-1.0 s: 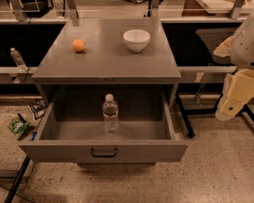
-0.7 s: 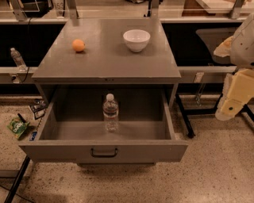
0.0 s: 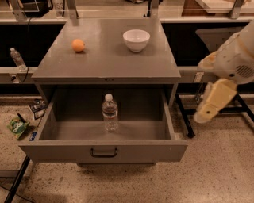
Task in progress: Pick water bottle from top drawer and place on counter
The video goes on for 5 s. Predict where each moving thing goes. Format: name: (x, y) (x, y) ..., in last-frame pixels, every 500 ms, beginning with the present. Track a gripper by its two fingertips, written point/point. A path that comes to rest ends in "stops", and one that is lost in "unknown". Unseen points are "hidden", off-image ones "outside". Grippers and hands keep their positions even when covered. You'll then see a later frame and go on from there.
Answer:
robot gripper with yellow fingers: (197, 120)/(200, 65) (167, 121)/(174, 75) (148, 119)/(158, 76) (146, 121)/(156, 79) (137, 126)/(147, 88) (127, 129)/(138, 94) (117, 129)/(130, 96) (109, 127)/(122, 96) (104, 124)/(116, 98) (105, 118)/(114, 98) (106, 111)/(113, 98)

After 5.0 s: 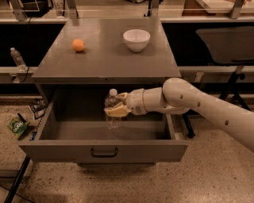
clear plastic water bottle: (113, 110) (114, 92) (115, 73) (115, 64) (115, 54) (113, 42) (111, 36) (110, 37) (109, 39) (107, 39) (107, 39)
robot gripper with yellow fingers: (106, 111)/(113, 98) (106, 92)/(114, 78) (107, 74)/(115, 59) (106, 63)/(115, 50) (106, 53)/(114, 41) (104, 40)/(113, 31) (102, 33)/(110, 26) (101, 34)/(108, 27) (100, 36)/(108, 29) (98, 38)/(109, 28) (97, 43)/(119, 26)

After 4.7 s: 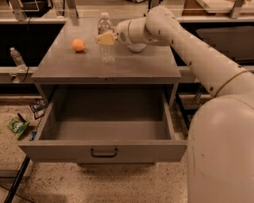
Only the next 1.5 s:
robot gripper with yellow fingers: (96, 39)/(110, 27) (97, 44)/(123, 26) (102, 50)/(137, 27) (107, 54)/(147, 28)

